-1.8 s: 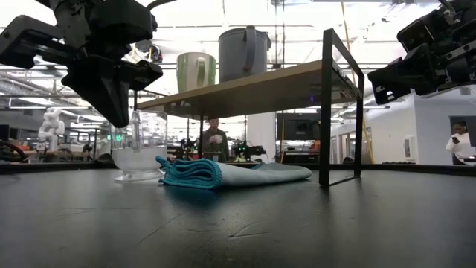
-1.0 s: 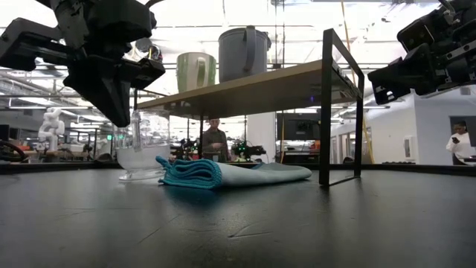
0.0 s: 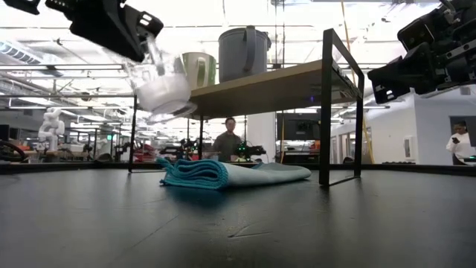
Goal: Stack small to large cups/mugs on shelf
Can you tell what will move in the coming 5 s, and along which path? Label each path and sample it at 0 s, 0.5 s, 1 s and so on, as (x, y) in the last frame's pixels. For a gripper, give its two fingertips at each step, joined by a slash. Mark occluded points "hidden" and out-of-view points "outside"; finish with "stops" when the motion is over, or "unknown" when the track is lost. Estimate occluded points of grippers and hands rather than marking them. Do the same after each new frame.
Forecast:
clear glass mug: (157, 82) (190, 36) (219, 0) hidden hidden hidden (290, 20) (289, 29) (297, 39) stops
left gripper: (139, 61)/(144, 56) outside outside outside outside outside (284, 6)/(280, 3) (280, 11)/(277, 9) (291, 26)/(287, 23) stops

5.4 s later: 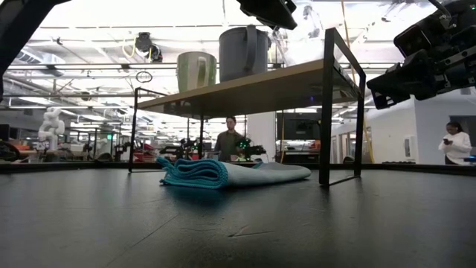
left gripper: (294, 29)/(290, 25) (297, 30)/(293, 26) (299, 29)/(287, 27) (302, 22)/(279, 22) outside outside outside outside outside (81, 30)/(97, 27) (89, 45)/(100, 42)
right gripper: (367, 82)/(369, 87) (367, 82)/(369, 87) (367, 82)/(369, 87) (367, 82)/(369, 87) (367, 83)/(369, 88) (366, 83)/(368, 89) (366, 84)/(368, 89) (366, 84)/(368, 89) (367, 81)/(369, 87) (370, 75)/(373, 80) (376, 63)/(378, 69)

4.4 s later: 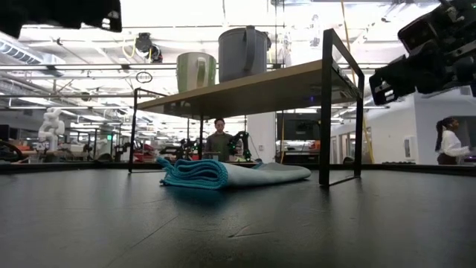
left gripper: (79, 28)/(97, 24) (87, 42)/(100, 39) (96, 57)/(103, 54) (104, 71)/(106, 69) (108, 77)/(109, 74) (112, 83)/(113, 80) (115, 88)/(116, 84) stops
right gripper: (369, 77)/(372, 83) (375, 66)/(377, 71) (380, 54)/(383, 60) (386, 42)/(388, 48) (387, 45)/(389, 51) (388, 48)/(389, 54) stops

